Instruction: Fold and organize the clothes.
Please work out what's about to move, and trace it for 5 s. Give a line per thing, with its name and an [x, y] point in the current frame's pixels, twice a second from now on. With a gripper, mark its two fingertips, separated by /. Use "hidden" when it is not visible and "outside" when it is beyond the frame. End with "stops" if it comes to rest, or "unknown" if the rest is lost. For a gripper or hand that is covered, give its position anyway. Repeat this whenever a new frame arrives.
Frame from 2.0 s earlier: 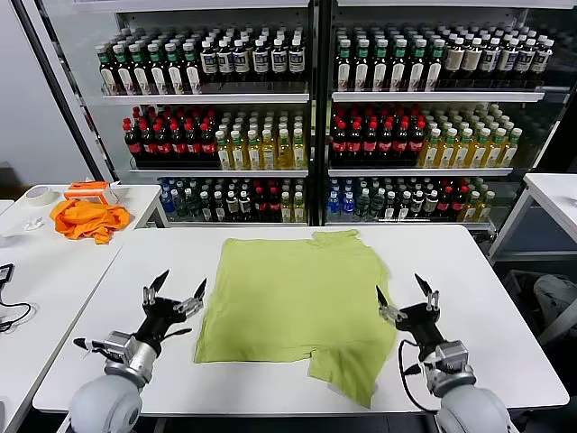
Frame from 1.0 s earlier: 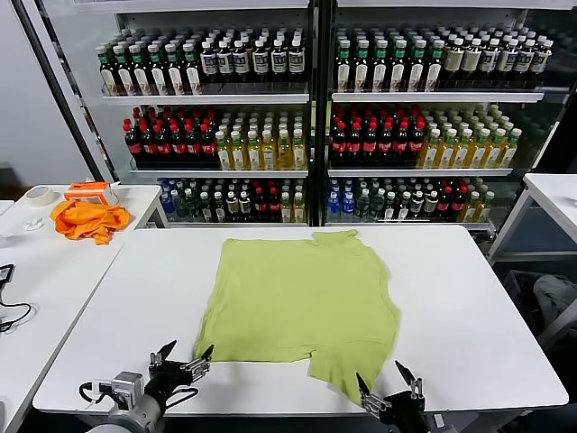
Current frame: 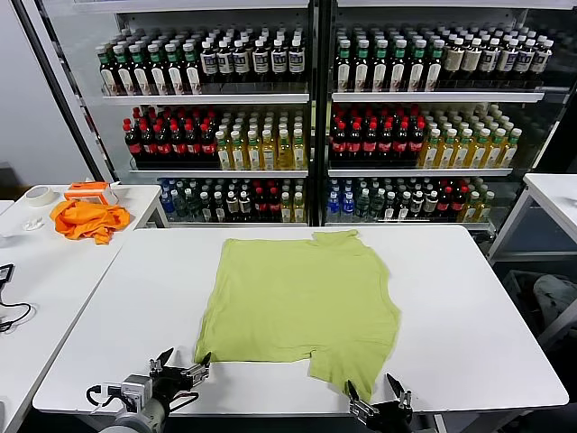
green t-shirt: [302, 304] [302, 304] [302, 304] [302, 304] [302, 305] [301, 311] [302, 311] [302, 310] [303, 310] [303, 312] [306, 318]
robot's left gripper: [175, 348]/[211, 352] [183, 352]/[209, 355] [202, 352]/[206, 353] [205, 346]/[207, 346] [204, 351]/[205, 351] [204, 359]/[205, 360] [205, 357]/[207, 357] [206, 355]/[208, 355] [207, 352]/[209, 352] [204, 355]/[206, 355] [200, 360]/[202, 361]
robot's right gripper: [383, 379]/[345, 385] [375, 383]/[349, 386] [365, 382]/[360, 383] [364, 375]/[361, 375] [373, 386]/[370, 387] [383, 383]/[369, 385] [382, 380]/[351, 385] [366, 384]/[356, 385] [367, 378]/[364, 378] [374, 384]/[372, 385] [385, 379]/[382, 380]

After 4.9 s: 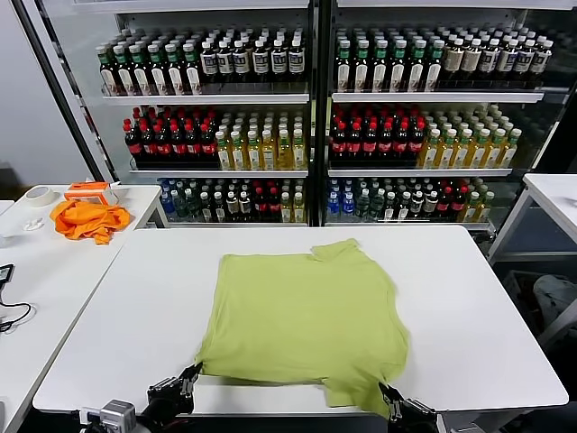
green t-shirt: [306, 320] [308, 309] [308, 304] [307, 299] [307, 299] [307, 299] [307, 299] [307, 303] [306, 320] [304, 333] [304, 335]
robot's left gripper: [200, 362]/[202, 363] [204, 336]/[206, 337] [208, 305]/[210, 305] [215, 297]/[217, 297] [206, 295]/[220, 296] [195, 309]/[226, 312] [207, 325]/[228, 328] [219, 330]/[223, 331] [208, 353]/[210, 353] [203, 358]/[215, 362] [187, 321]/[219, 330]
robot's right gripper: [384, 384]/[381, 385] [381, 351]/[378, 351] [374, 328]/[371, 328] [372, 324]/[370, 324] [387, 320]/[369, 321] [406, 326]/[372, 329] [397, 336]/[377, 338] [389, 342]/[387, 342] [393, 363]/[390, 364] [409, 365]/[389, 369] [416, 316]/[379, 321]

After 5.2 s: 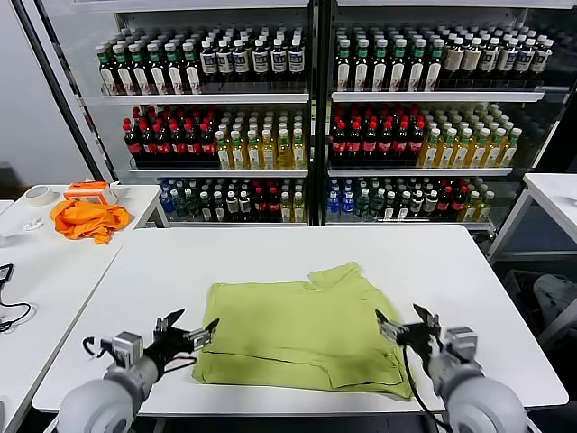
green t-shirt: [304, 335] [304, 335] [304, 335] [304, 335] [304, 335] [303, 336] [302, 340] [300, 345] [302, 350] stops
robot's left gripper: [187, 306]/[220, 314] [192, 283]/[222, 289] [198, 278]/[227, 283] [205, 281]/[228, 285] [219, 285]/[226, 286] [222, 277]/[223, 277] [220, 286]/[221, 287] [222, 299]/[224, 299] [221, 307]/[223, 307] [223, 314]/[224, 314] [213, 314]/[226, 318]
robot's right gripper: [403, 297]/[368, 301] [372, 272]/[341, 273] [367, 265]/[337, 265] [361, 269]/[340, 269] [351, 269]/[347, 269] [351, 262]/[349, 262] [365, 276]/[362, 276] [375, 297]/[373, 298] [378, 317]/[376, 317] [378, 329]/[375, 330] [392, 334]/[372, 336]

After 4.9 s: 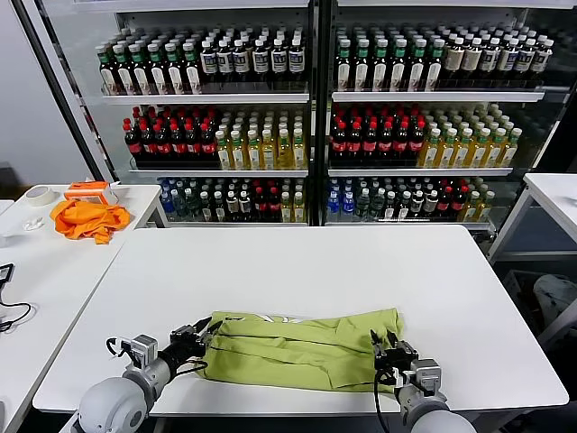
green t-shirt: [303, 352] [303, 352] [303, 352] [304, 352] [294, 349] [243, 342] [201, 336] [217, 335] [232, 334] [237, 334] [238, 337]
robot's left gripper: [214, 317]/[224, 320] [202, 321]/[232, 323] [201, 329]/[232, 328] [218, 335]/[230, 335] [215, 330]/[218, 330] [143, 308]/[146, 308] [123, 294]/[126, 294] [189, 289]/[192, 289] [232, 294]/[234, 294] [255, 298]/[257, 298] [263, 295]/[274, 294]
robot's right gripper: [387, 333]/[371, 334] [413, 336]/[376, 338] [420, 335]/[383, 336] [423, 336]/[386, 336] [424, 336]/[387, 336] [425, 330]/[388, 331] [425, 325]/[388, 326] [430, 326]/[392, 326] [431, 326]/[393, 327] [432, 325]/[395, 325] [431, 321]/[393, 322]

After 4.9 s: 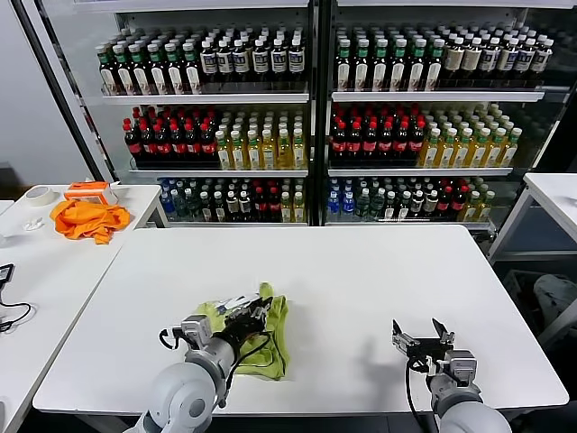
green t-shirt: [238, 336] [239, 337] [240, 337] [237, 337] [234, 337] [230, 335] [222, 332] [215, 328] [224, 325] [245, 323] [257, 321]
robot's left gripper: [265, 298]/[272, 297] [207, 294]/[235, 294] [184, 318]/[218, 318] [186, 326]/[217, 325] [202, 328]/[214, 328] [172, 308]/[174, 308] [108, 269]/[111, 269] [219, 302]/[221, 302] [260, 291]/[262, 291] [272, 269]/[288, 265] [200, 258]/[235, 258]
robot's right gripper: [431, 322]/[393, 323] [424, 316]/[386, 318] [422, 316]/[385, 318] [419, 316]/[382, 318] [420, 314]/[383, 316] [421, 311]/[384, 313] [417, 309]/[381, 312] [410, 307]/[373, 312] [413, 305]/[376, 310] [416, 301]/[379, 307] [360, 311]/[325, 317]

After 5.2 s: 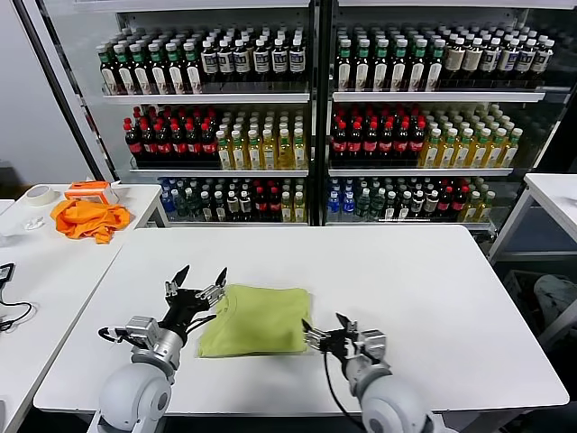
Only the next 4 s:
green t-shirt: [257, 321] [257, 321] [260, 321] [263, 321] [308, 321] [329, 323] stops
robot's left gripper: [191, 264]/[227, 266] [185, 273]/[220, 276] [183, 278]/[219, 281] [182, 278]/[218, 281] [183, 269]/[219, 275] [185, 264]/[221, 271] [180, 258]/[217, 267] [173, 258]/[211, 267] [171, 252]/[210, 261]
robot's right gripper: [337, 318]/[303, 323] [317, 319]/[284, 322] [302, 326]/[285, 327] [302, 319]/[299, 319] [346, 307]/[344, 308] [381, 304]/[370, 306] [430, 280]/[398, 286] [446, 270]/[409, 276] [444, 263]/[408, 270]

